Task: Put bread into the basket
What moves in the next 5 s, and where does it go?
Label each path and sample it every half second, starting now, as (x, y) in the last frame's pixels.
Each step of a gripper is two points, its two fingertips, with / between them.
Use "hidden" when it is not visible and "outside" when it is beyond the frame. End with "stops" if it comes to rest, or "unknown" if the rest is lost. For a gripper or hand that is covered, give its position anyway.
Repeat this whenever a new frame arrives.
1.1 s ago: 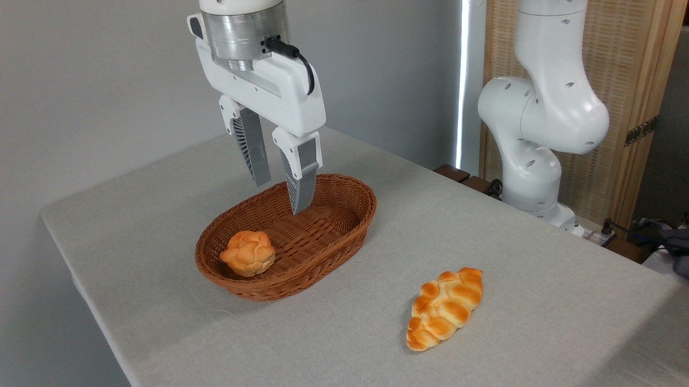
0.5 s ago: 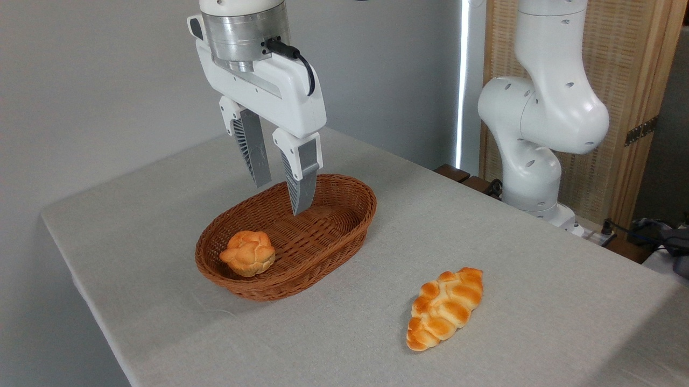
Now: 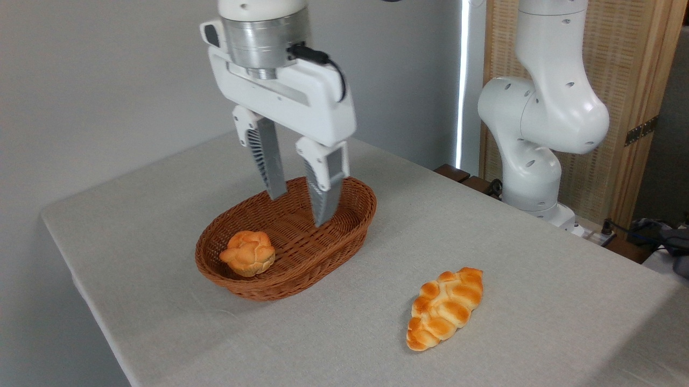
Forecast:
robot gripper: (278, 198)/(322, 225) (325, 221)/(370, 247) (372, 245)/(417, 270) (410, 265)/(456, 290) (415, 272)/(458, 298) (426, 279)/(468, 307) (429, 283)/(471, 309) (432, 286)/(470, 312) (432, 287)/(464, 309) (432, 287)/(458, 305) (433, 286)/(455, 303)

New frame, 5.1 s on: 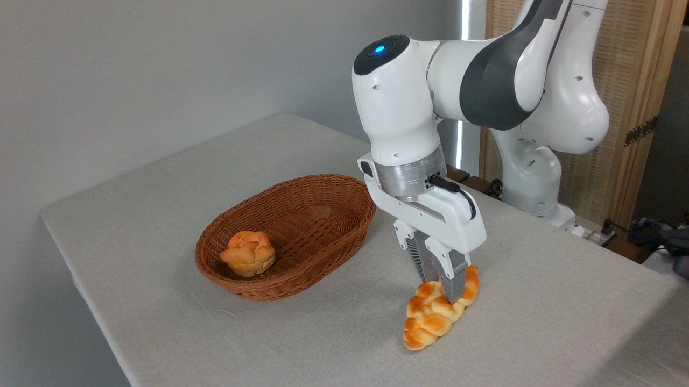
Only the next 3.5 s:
braided bread loaf: (440, 309) (384, 260) (344, 224) (311, 197) (308, 208) (309, 211) (308, 218) (307, 225)
robot gripper: (433, 286)/(454, 302) (380, 238)/(403, 252) (339, 204)/(361, 218) (306, 180)/(326, 193) (301, 190)/(321, 205) (299, 189)/(323, 205) (290, 182)/(319, 200) (281, 175)/(315, 195)

